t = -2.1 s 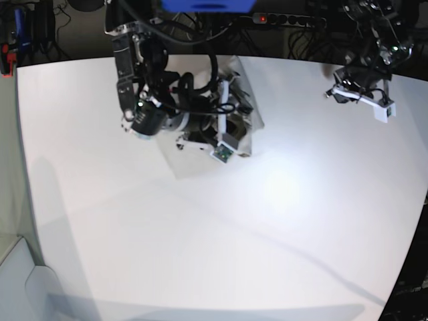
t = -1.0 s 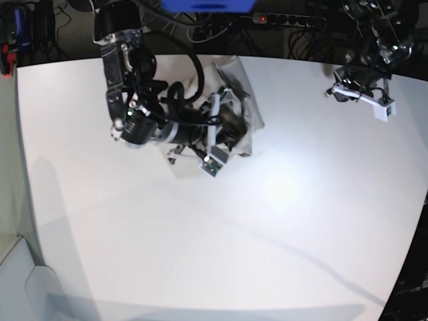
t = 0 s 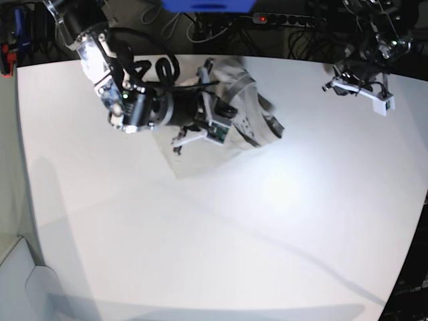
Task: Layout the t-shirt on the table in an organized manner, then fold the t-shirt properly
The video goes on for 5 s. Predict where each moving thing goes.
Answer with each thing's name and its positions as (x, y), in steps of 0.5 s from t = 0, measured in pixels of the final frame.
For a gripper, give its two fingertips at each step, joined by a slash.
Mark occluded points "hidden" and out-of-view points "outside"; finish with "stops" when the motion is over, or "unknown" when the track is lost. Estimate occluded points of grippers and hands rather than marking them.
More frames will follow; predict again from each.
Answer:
light grey t-shirt: (213, 116) (213, 116) (213, 116) (213, 116) (213, 116) (212, 116) (210, 115) (209, 118) (211, 121) (213, 129) (213, 150)
robot's left gripper: (338, 92)/(337, 92) (328, 99)/(328, 99) (309, 103)/(292, 108) (267, 96)/(239, 101) (263, 108)/(240, 122) (251, 121)/(222, 132) (240, 123)/(237, 124) (247, 139)/(243, 139) (249, 144)/(245, 143) (250, 149)/(245, 149) (237, 180)/(233, 178)
robot's right gripper: (234, 113)/(234, 114) (233, 110)/(232, 111) (218, 122)/(217, 125) (177, 140)/(169, 151) (172, 141)/(165, 152) (168, 140)/(161, 151) (169, 140)/(161, 151) (149, 149)/(141, 159) (182, 145)/(182, 146) (168, 121)/(167, 122) (96, 146)/(95, 146)

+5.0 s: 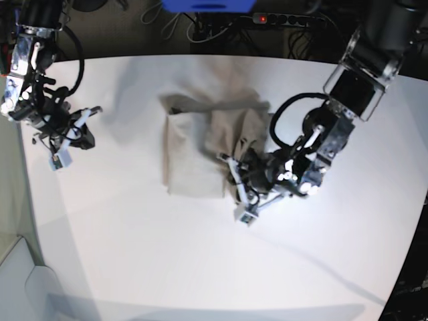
light grey t-shirt: (213, 150) (198, 150) (183, 150) (167, 150) (168, 154) (169, 156) (170, 156) (170, 156) (173, 156) stops
robot's left gripper: (237, 180)/(233, 178) (191, 185)/(190, 180) (150, 172)/(152, 167) (153, 173)/(156, 168) (139, 189)/(157, 159) (152, 235)/(162, 200) (234, 235)/(222, 208) (325, 188)/(325, 188) (384, 161)/(384, 161) (393, 146)/(393, 146) (399, 129)/(399, 129)
robot's right gripper: (96, 146)/(95, 146) (49, 144)/(48, 144) (37, 137)/(36, 137) (35, 133)/(35, 133) (35, 133)/(35, 133) (36, 133)/(35, 133) (45, 149)/(44, 149) (102, 149)/(101, 149) (133, 118)/(132, 119) (140, 145)/(140, 145) (200, 134)/(200, 134)

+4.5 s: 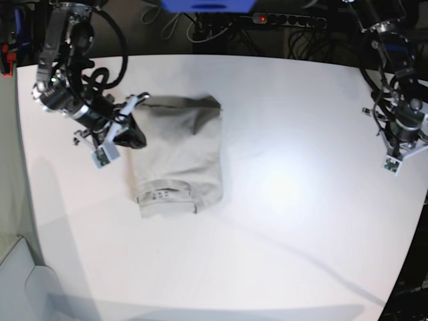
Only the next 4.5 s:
robot's left gripper: (393, 146)/(393, 146) (399, 129)/(399, 129) (405, 122)/(404, 122) (412, 126)/(412, 126) (383, 73)/(383, 73) (317, 33)/(317, 33) outside outside (275, 9)/(275, 9) (275, 21)/(275, 21)
robot's right gripper: (140, 145)/(140, 145) (200, 134)/(200, 134) (198, 122)/(197, 122) (175, 130)/(175, 131) (76, 84)/(75, 84) (81, 36)/(81, 36) (108, 11)/(107, 11) (124, 2)/(124, 1) outside (105, 4)/(104, 4)

